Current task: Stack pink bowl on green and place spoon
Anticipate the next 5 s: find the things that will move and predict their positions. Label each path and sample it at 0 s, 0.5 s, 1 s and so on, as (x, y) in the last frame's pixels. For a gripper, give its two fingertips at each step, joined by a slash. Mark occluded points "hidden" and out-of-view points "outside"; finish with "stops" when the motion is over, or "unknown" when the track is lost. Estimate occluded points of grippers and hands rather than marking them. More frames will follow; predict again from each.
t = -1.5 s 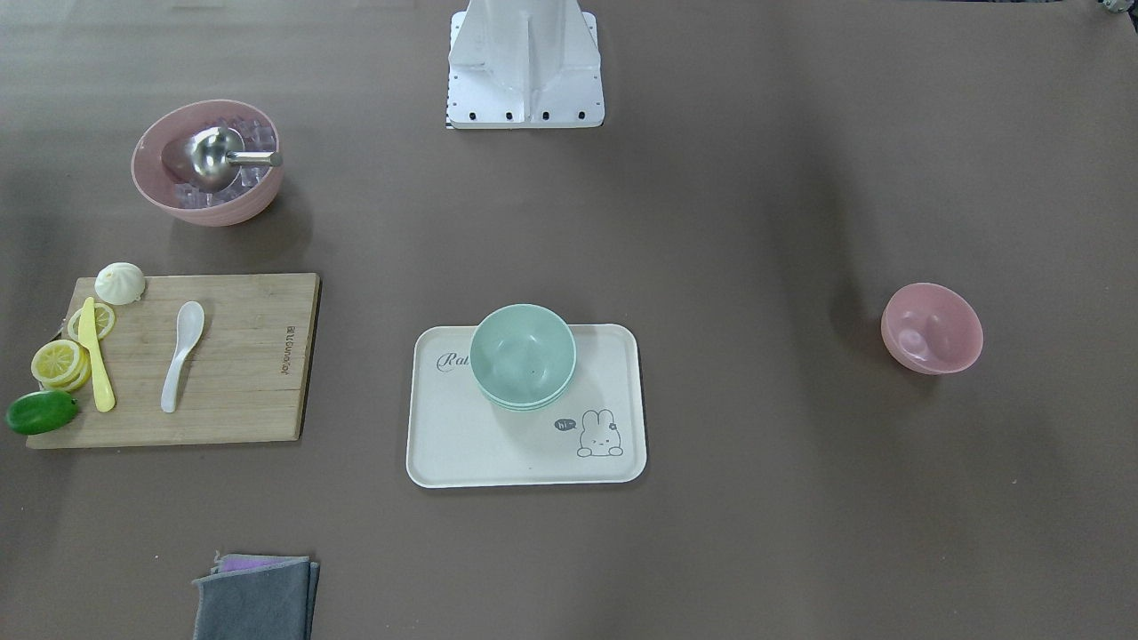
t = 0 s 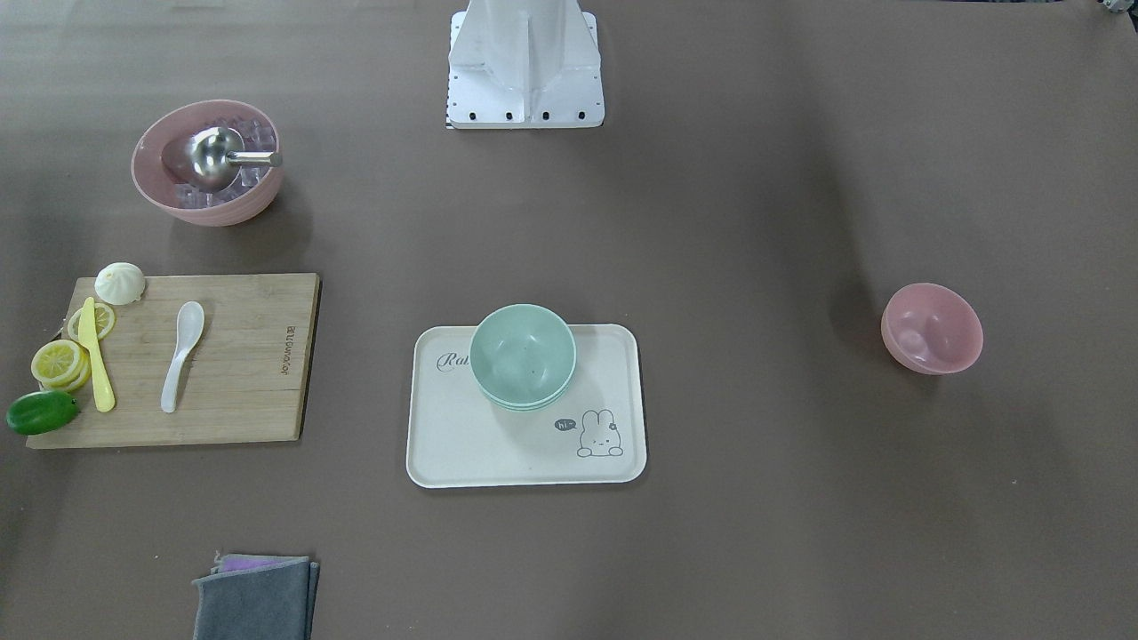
small pink bowl: (932, 329) (932, 329) (932, 329) (932, 329) (932, 329) (932, 329) (908, 331) (881, 333) (839, 333) (703, 323) (568, 312)
robot's left gripper: outside outside outside outside/(1083, 276) (1049, 304)/(993, 297) (1010, 327)/(956, 320) (995, 334)/(955, 329) (957, 337)/(955, 336) (888, 339)/(886, 339) (724, 337)/(722, 337) (592, 311)/(589, 311)
robot's right gripper: outside outside outside outside (4, 355)/outside (12, 359)/outside (21, 358)/outside (25, 357)/outside (76, 353)/outside (146, 348)/(75, 360) (188, 343)/(119, 353)

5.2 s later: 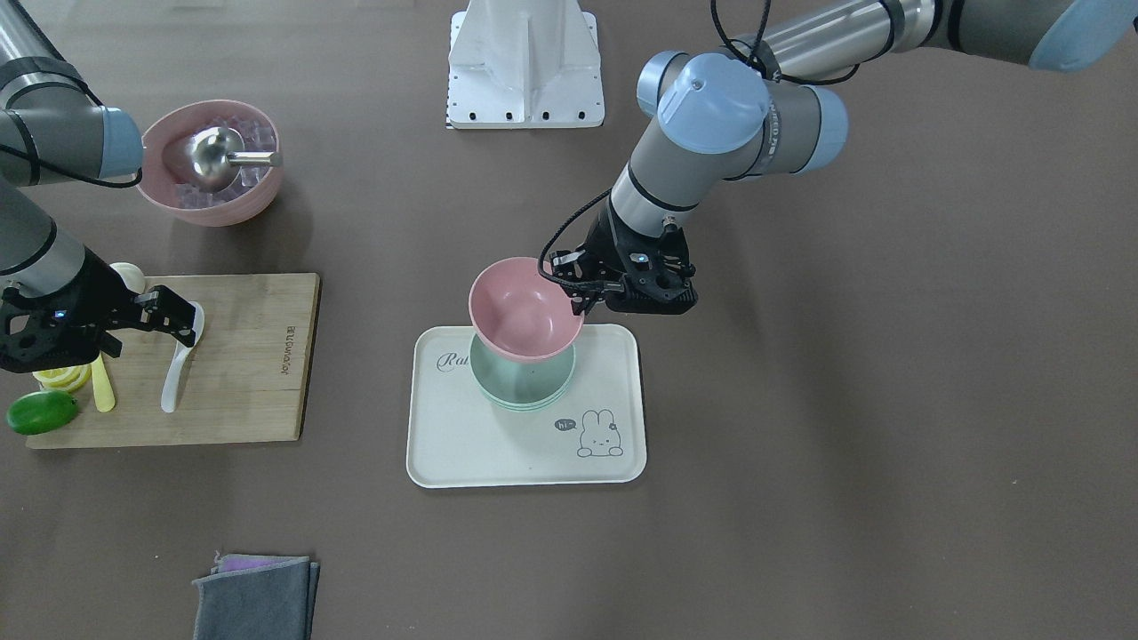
small pink bowl: (526, 309) (521, 322) (516, 334) (518, 341) (521, 348) stops
white spoon: (181, 352) (181, 352) (181, 352) (181, 352) (181, 352) (182, 352) (187, 352) (300, 352) (414, 352) (493, 355) (500, 362)
robot's left gripper: (579, 310)/(576, 310) (561, 319)/(558, 319) (567, 333)/(565, 333) (566, 337)/(563, 337) (600, 351)/(550, 349) (619, 352)/(549, 348) (628, 352)/(556, 348) (768, 323)/(701, 312) (919, 278)/(858, 268) (958, 268)/(898, 261) (979, 273)/(919, 267)
robot's right gripper: (192, 343)/(123, 352) (196, 343)/(128, 351) (196, 343)/(129, 350) (203, 344)/(136, 349) (211, 346)/(149, 350) (204, 349)/(169, 352) (205, 353)/(186, 354) (282, 377)/(262, 377) (460, 361)/(440, 359) (530, 349)/(509, 345) (501, 342)/(441, 334)

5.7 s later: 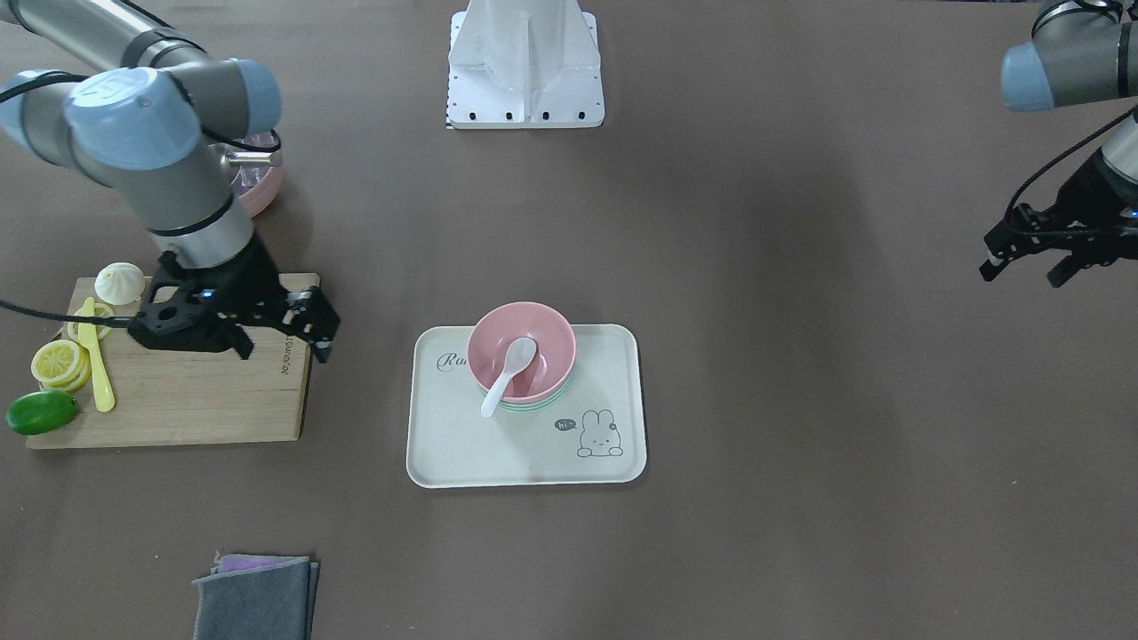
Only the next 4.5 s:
robot's left gripper: (1109, 281)/(1041, 272) outside/(1115, 239) outside/(1131, 232) outside/(1127, 228) outside/(1127, 222) outside/(1127, 217) outside/(1129, 218) outside/(1131, 223) stops
robot's right gripper: (193, 372)/(116, 373) outside outside outside outside stops

